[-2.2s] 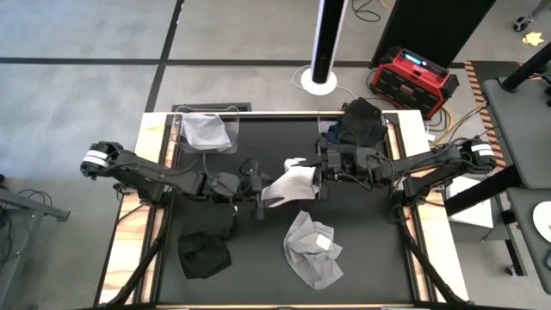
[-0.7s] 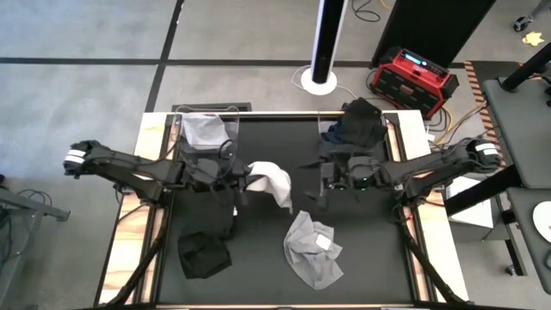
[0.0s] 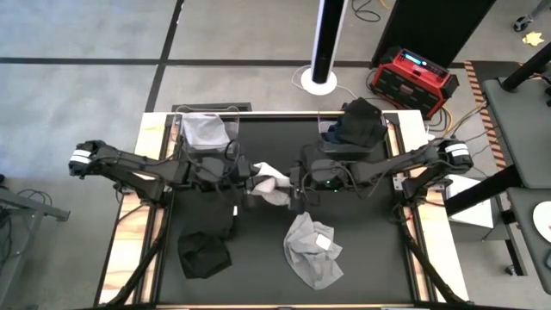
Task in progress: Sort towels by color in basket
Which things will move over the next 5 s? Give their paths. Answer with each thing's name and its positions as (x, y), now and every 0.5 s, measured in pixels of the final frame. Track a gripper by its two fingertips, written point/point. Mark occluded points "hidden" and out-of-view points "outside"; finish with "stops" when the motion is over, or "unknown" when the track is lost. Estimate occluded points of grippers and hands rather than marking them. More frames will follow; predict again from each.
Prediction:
white towel: (269, 184) (268, 172) (273, 167) (280, 166) (281, 168) (282, 170) (276, 159) (250, 136) (238, 133) (219, 128) (199, 117)
left gripper: (272, 176)/(272, 177) (258, 175)/(261, 184) (257, 178)/(256, 197) (263, 172)/(262, 190) (271, 167)/(276, 176) (278, 164)/(280, 172) (270, 154)/(271, 158) (249, 129)/(250, 132) (238, 124)/(238, 126) (220, 117)/(221, 119) (205, 109)/(206, 111)
right gripper: (277, 173)/(275, 189) (281, 170)/(280, 177) (282, 163)/(283, 165) (286, 163)/(286, 165) (286, 165)/(286, 167) (287, 168)/(287, 173) (291, 161)/(293, 179) (306, 153)/(302, 174) stops

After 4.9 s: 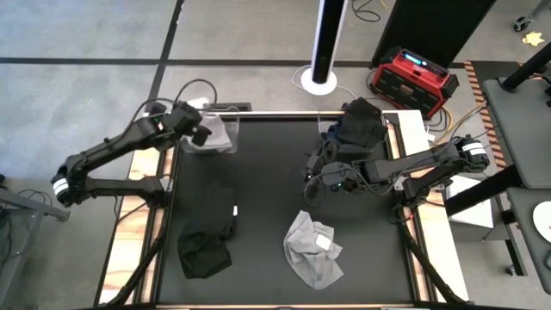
white towel: (198, 115) (201, 121) (208, 128) (209, 131) (209, 133) stops
left gripper: (203, 108)/(204, 111) (211, 110)/(212, 113) (220, 117)/(221, 120) (221, 121)/(222, 124) (220, 125)/(222, 127) (219, 126)/(223, 129) (218, 126)/(226, 130) (218, 124)/(229, 131) (217, 123)/(230, 131) (216, 118)/(231, 127) (218, 125)/(234, 138)

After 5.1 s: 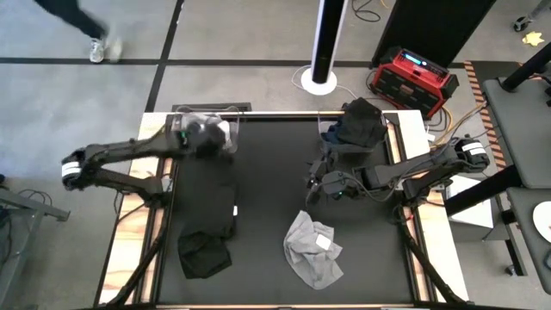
grey towel with white tag: (313, 251) (313, 251) (313, 251) (313, 251) (313, 251) (313, 251) (313, 251) (313, 251) (312, 252) (304, 236) (295, 216)
left gripper: (219, 127)/(235, 141) (238, 185)/(243, 206) (250, 215)/(249, 240) (252, 225)/(251, 252) (254, 220)/(251, 255) (246, 217)/(241, 251) (240, 215)/(232, 246) (242, 216)/(232, 246) (242, 218)/(234, 248) (247, 219)/(240, 250) (254, 221)/(248, 253)
right gripper: (306, 162)/(301, 182) (308, 181)/(304, 198) (310, 200)/(306, 218) (313, 207)/(308, 226) (311, 215)/(308, 230) (305, 222)/(305, 240) (296, 222)/(295, 239) (292, 227)/(296, 241) (295, 234)/(298, 239) (297, 223)/(298, 226) (297, 208)/(298, 211)

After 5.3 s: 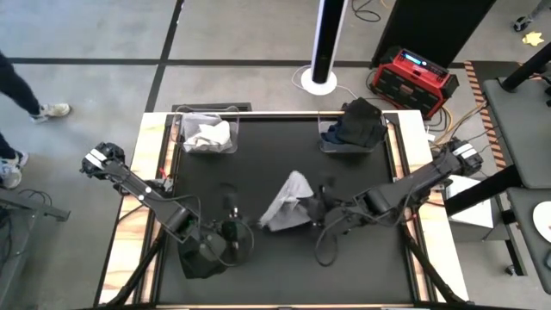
grey towel with white tag: (289, 204) (295, 206) (295, 207) (296, 206) (296, 206) (290, 203) (277, 193) (266, 197) (265, 209) (263, 210) (278, 206)
left gripper: (258, 222)/(253, 255) (264, 215)/(264, 245) (274, 205)/(278, 230) (283, 205)/(286, 219) (289, 209)/(289, 213) (280, 197)/(281, 199) (262, 186)/(263, 189) (251, 187)/(252, 189) (250, 192)/(251, 194) (247, 188)/(246, 200) (242, 183)/(242, 204)
right gripper: (298, 199)/(298, 202) (297, 194)/(297, 198) (297, 192)/(298, 196) (297, 191)/(298, 195) (297, 191)/(298, 195) (299, 197)/(297, 208) (305, 202)/(297, 222) (310, 198)/(297, 221) (295, 191)/(287, 215) (283, 192)/(282, 205) (291, 189)/(291, 192)

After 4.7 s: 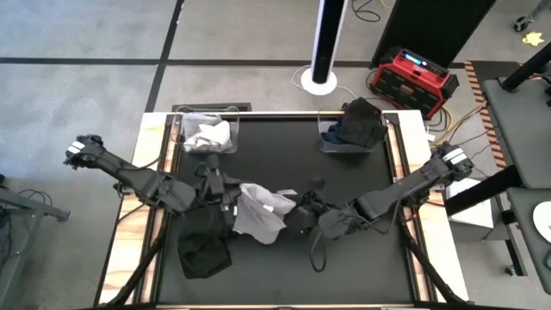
grey towel with white tag: (262, 212) (288, 202) (292, 201) (290, 202) (288, 202) (286, 202) (281, 200) (274, 196) (268, 199) (270, 219) (274, 226)
left gripper: (244, 184)/(244, 202) (240, 182)/(240, 205) (242, 184)/(245, 208) (245, 186)/(252, 211) (250, 188)/(259, 212) (255, 188)/(261, 206) (254, 185)/(257, 192) (249, 181)/(251, 183) (253, 184)/(253, 187) (261, 192)/(262, 194) (260, 190)/(261, 193)
right gripper: (282, 195)/(282, 200) (297, 184)/(297, 188) (299, 181)/(300, 185) (298, 181)/(299, 184) (298, 181)/(299, 184) (299, 182)/(300, 185) (301, 185)/(301, 188) (301, 186)/(302, 189) (290, 192)/(290, 195) (277, 200)/(277, 204) (273, 197)/(273, 204)

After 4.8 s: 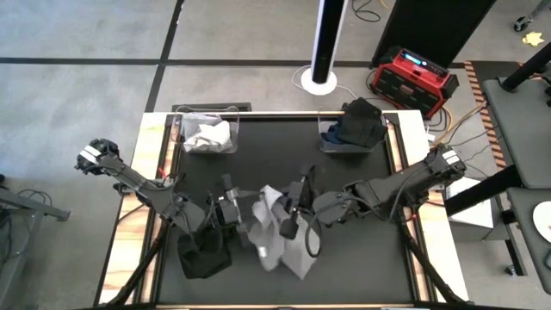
grey towel with white tag: (279, 231) (267, 220) (263, 221) (263, 196) (263, 195) (261, 201) (261, 210) (263, 205) (265, 202) (264, 208) (263, 215)
left gripper: (261, 193)/(262, 195) (259, 186)/(260, 189) (263, 199)/(264, 201) (253, 181)/(254, 183) (253, 179)/(254, 182) (259, 184)/(260, 187) (262, 194)/(262, 198) (250, 181)/(254, 199) (238, 174)/(246, 203) (243, 187)/(250, 215) (254, 201)/(256, 226)
right gripper: (275, 199)/(275, 203) (269, 195)/(270, 205) (271, 199)/(272, 206) (273, 189)/(271, 201) (276, 189)/(273, 211) (269, 182)/(262, 205) (266, 195)/(265, 201) (267, 195)/(266, 201) (270, 195)/(269, 200) (272, 198)/(271, 203) (269, 201)/(269, 207)

